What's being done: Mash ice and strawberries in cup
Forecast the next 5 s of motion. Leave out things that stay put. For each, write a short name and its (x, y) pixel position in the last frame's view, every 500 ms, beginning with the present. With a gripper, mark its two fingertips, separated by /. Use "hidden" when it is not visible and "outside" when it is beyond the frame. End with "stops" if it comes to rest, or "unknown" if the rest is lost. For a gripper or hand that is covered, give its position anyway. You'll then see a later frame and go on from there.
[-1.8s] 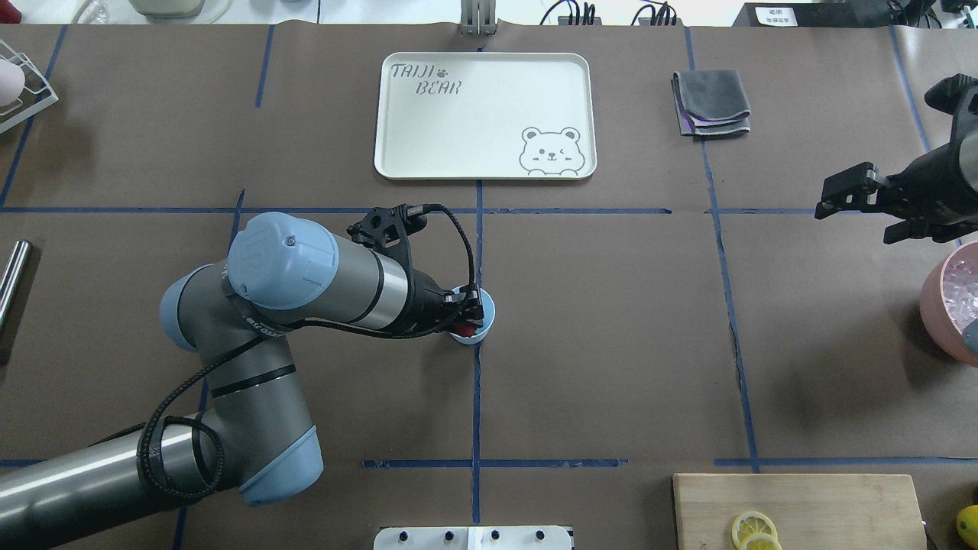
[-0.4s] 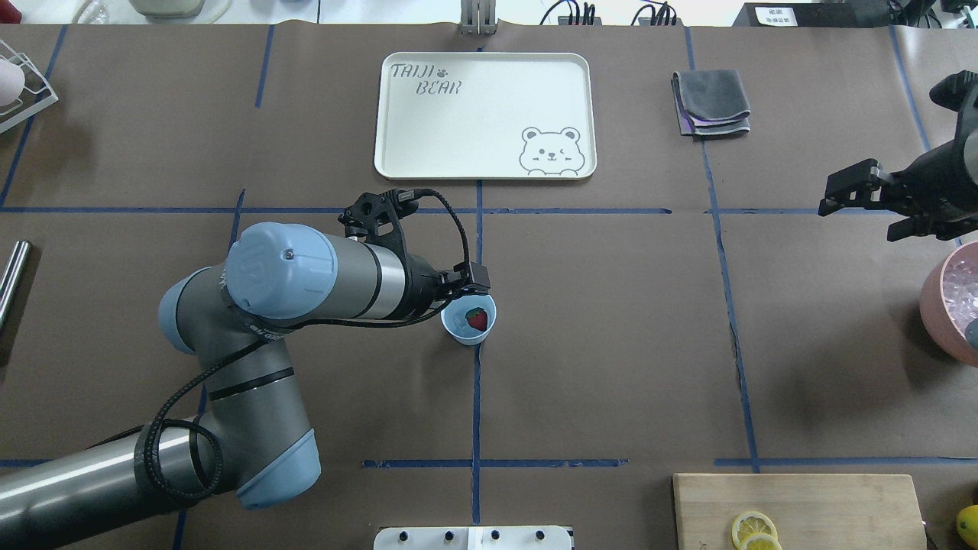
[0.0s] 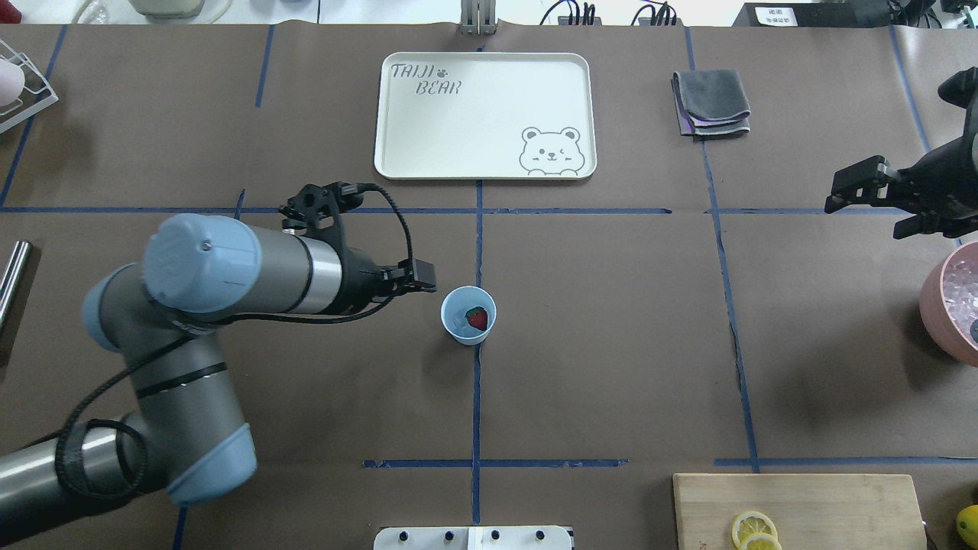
steel muddler with black tip: (6, 293) hidden (6, 293) (6, 293) (6, 293) (6, 293) (5, 296) (15, 298) (91, 268) (258, 248) (411, 257)
robot's left gripper: (387, 294)/(431, 285) (178, 267)/(222, 269) (21, 247)/(67, 255) outside/(31, 264) outside/(29, 272) outside/(35, 270) outside/(37, 274) (16, 272)/(33, 272) (89, 226)/(104, 227) (282, 213)/(297, 220) (439, 215)/(455, 228)

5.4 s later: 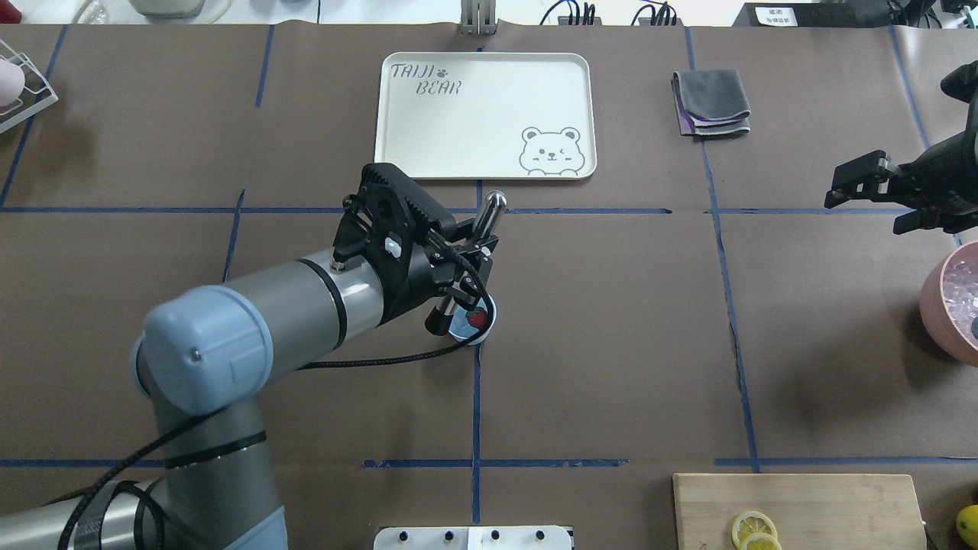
steel muddler with black tip: (466, 264) (484, 250) (481, 257) (480, 267) (478, 276) (482, 254) (486, 232) (424, 219) (337, 210) (214, 215) (91, 220)
robot's left gripper: (481, 226)/(499, 240) (486, 208)/(505, 221) (483, 221)/(500, 234) (483, 238)/(499, 251) (479, 251)/(495, 263) (490, 245)/(506, 258) (491, 209)/(508, 222) (454, 166)/(473, 179) (331, 188)/(347, 200) (169, 174)/(187, 184) (60, 197)/(80, 203)

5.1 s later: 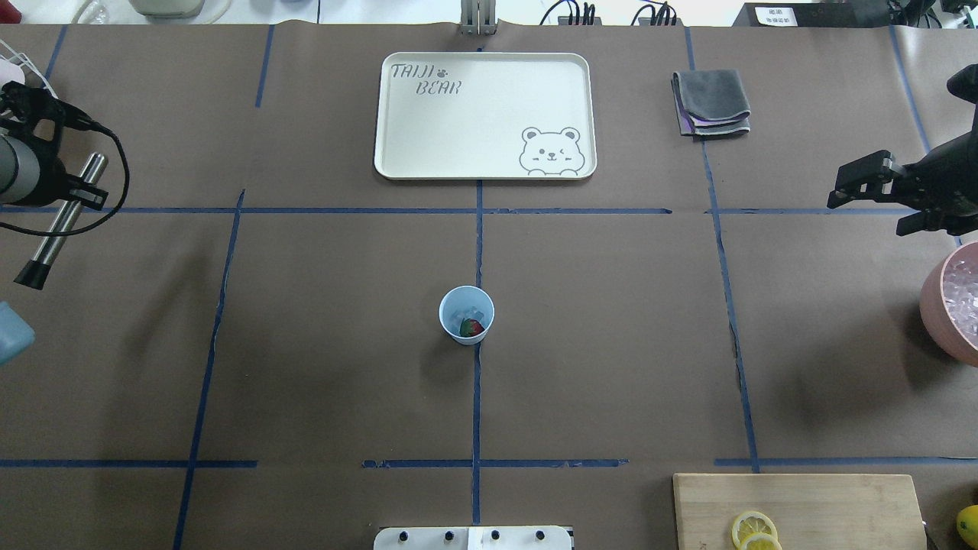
steel muddler with black tip: (63, 222) (9, 258) (2, 264) stops
robot's left gripper: (46, 209)/(65, 214) (3, 245)/(23, 247) outside/(16, 259) outside/(14, 261) outside/(26, 256) outside/(16, 227) outside outside outside outside outside
robot's right gripper: (832, 203)/(897, 228) (831, 202)/(895, 226) (830, 200)/(895, 225) (833, 199)/(898, 223) (834, 199)/(899, 224) (834, 200)/(899, 224) (850, 197)/(916, 221) (966, 192)/outside outside outside outside

